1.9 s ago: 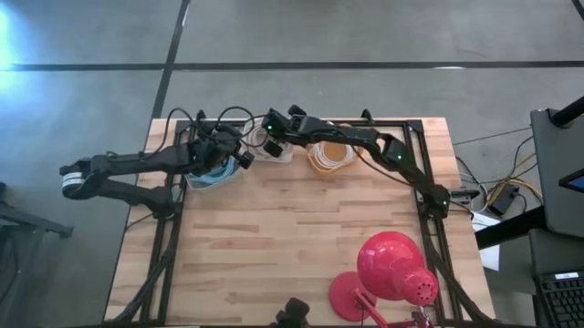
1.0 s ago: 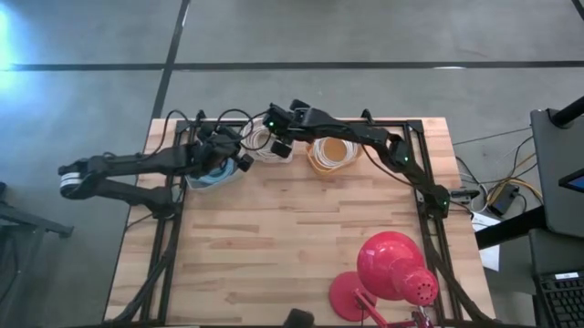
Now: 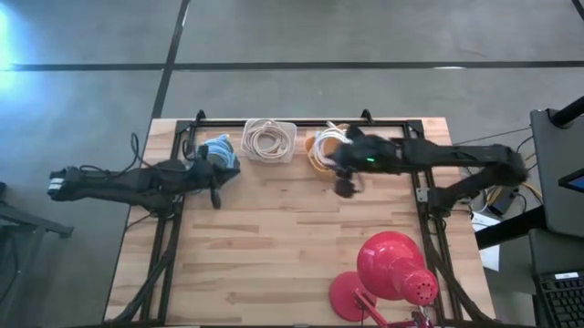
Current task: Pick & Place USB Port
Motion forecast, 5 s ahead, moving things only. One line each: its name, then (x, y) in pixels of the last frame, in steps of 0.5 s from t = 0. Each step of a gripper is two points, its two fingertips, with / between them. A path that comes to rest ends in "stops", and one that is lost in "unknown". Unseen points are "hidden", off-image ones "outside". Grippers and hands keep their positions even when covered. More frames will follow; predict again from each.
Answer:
robot's left gripper: (237, 167)/(237, 167) (234, 182)/(234, 182) (226, 185)/(226, 185) (226, 187)/(226, 187) (229, 190)/(229, 190) stops
robot's right gripper: (323, 163)/(325, 157) (360, 182)/(360, 177) (378, 185)/(378, 180) (379, 191)/(378, 186) (373, 194)/(373, 190) (370, 197)/(370, 193) stops

